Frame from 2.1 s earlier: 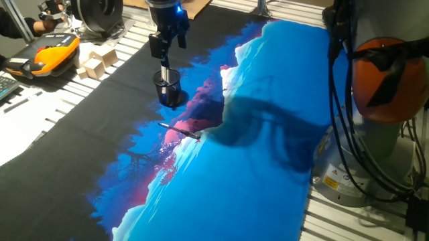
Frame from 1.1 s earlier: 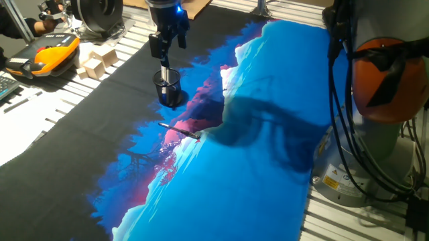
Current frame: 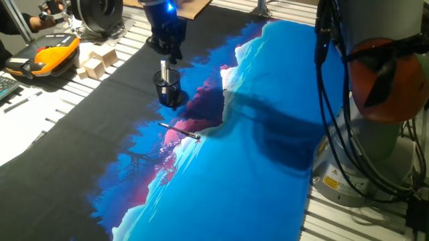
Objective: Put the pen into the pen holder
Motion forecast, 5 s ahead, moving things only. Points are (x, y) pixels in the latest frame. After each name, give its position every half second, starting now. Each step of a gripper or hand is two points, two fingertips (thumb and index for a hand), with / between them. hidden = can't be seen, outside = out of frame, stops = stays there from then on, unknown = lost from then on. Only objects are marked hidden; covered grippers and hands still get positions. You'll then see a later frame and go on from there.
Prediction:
human hand: (53, 21)/(61, 7) outside outside outside outside outside outside (28, 10)/(34, 3) (28, 13)/(36, 4) (30, 15)/(38, 5) (32, 17)/(40, 6)
gripper: (173, 63)/(179, 58) (176, 61)/(176, 61) (176, 61)/(176, 61) (176, 61)/(176, 61) (174, 64)/(174, 64) (164, 80)/(171, 75) (158, 96)/(169, 88) (155, 104)/(166, 95) (152, 112)/(162, 103) (152, 116)/(162, 106) (154, 120)/(164, 110)

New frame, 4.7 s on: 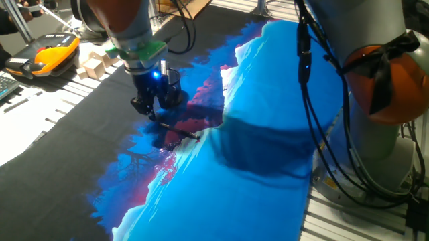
black pen: (180, 131) (180, 131) (180, 131) (180, 131) (180, 131) (180, 131) (180, 131) (180, 131) (179, 129) (177, 121) (174, 112)
human hand: (31, 15)/(38, 5) (33, 18)/(41, 6) (36, 21)/(44, 7) (37, 22)/(45, 8) (39, 24)/(46, 8) (40, 24)/(46, 9) (40, 25)/(46, 9) (40, 25)/(46, 10) (39, 24)/(44, 11) (36, 20)/(40, 8) (31, 13)/(36, 4)
gripper: (153, 118)/(163, 108) (156, 121)/(165, 111) (159, 124)/(168, 114) (161, 126)/(169, 116) (164, 126)/(170, 118) (166, 128)/(171, 122) (166, 129)/(171, 123) (166, 129)/(171, 124) (168, 127)/(169, 125) (166, 119)/(168, 117) (164, 110)/(165, 108)

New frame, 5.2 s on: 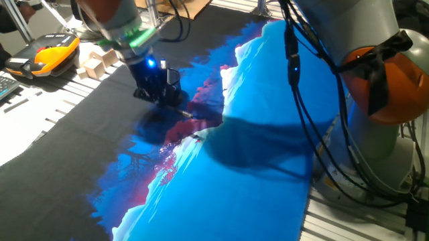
black pen: (173, 108) (173, 94) (175, 82) (175, 75) (174, 71) (172, 69) (170, 68) stops
gripper: (162, 107)/(164, 105) (160, 90)/(161, 89) (161, 77)/(163, 75) (161, 67)/(163, 65) (161, 63)/(163, 61) (159, 59)/(162, 58) stops

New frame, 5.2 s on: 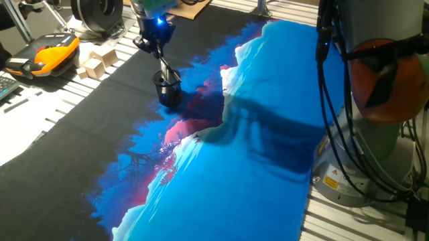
black pen: (168, 66) (169, 64) (169, 62) (167, 59) (166, 55) (164, 55) (162, 58) (162, 59) (162, 60) stops
gripper: (157, 56)/(160, 55) (158, 56)/(160, 55) (158, 51)/(160, 50) (157, 43)/(160, 42) (156, 42)/(159, 41) (154, 43)/(157, 42) (153, 45)/(156, 43) (155, 45)/(157, 44) stops

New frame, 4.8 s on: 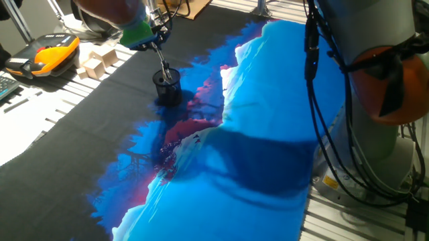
black pen: (163, 62) (162, 63) (161, 65) (159, 67) (159, 69) (159, 71) (160, 72) (161, 74) (161, 76) (161, 78) (161, 82)
gripper: (156, 48)/(159, 47) (156, 48)/(158, 47) (154, 49)/(156, 48) (152, 50)/(155, 49) (152, 52)/(155, 52) (153, 55)/(156, 54) (154, 56)/(156, 56) (154, 58)/(157, 58) (156, 61)/(158, 60) stops

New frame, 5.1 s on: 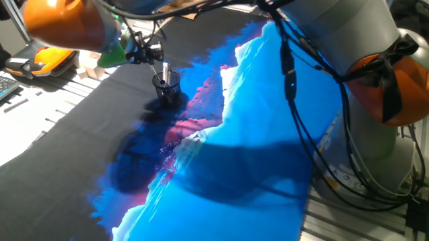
gripper: (153, 61)/(161, 59) (153, 61)/(162, 59) (156, 61)/(159, 60) (155, 61)/(158, 60) (156, 60)/(156, 60) (157, 59)/(157, 59) (158, 58)/(158, 58) (160, 57)/(160, 57) (163, 54)/(163, 54) (166, 49)/(166, 49) (167, 49)/(167, 49)

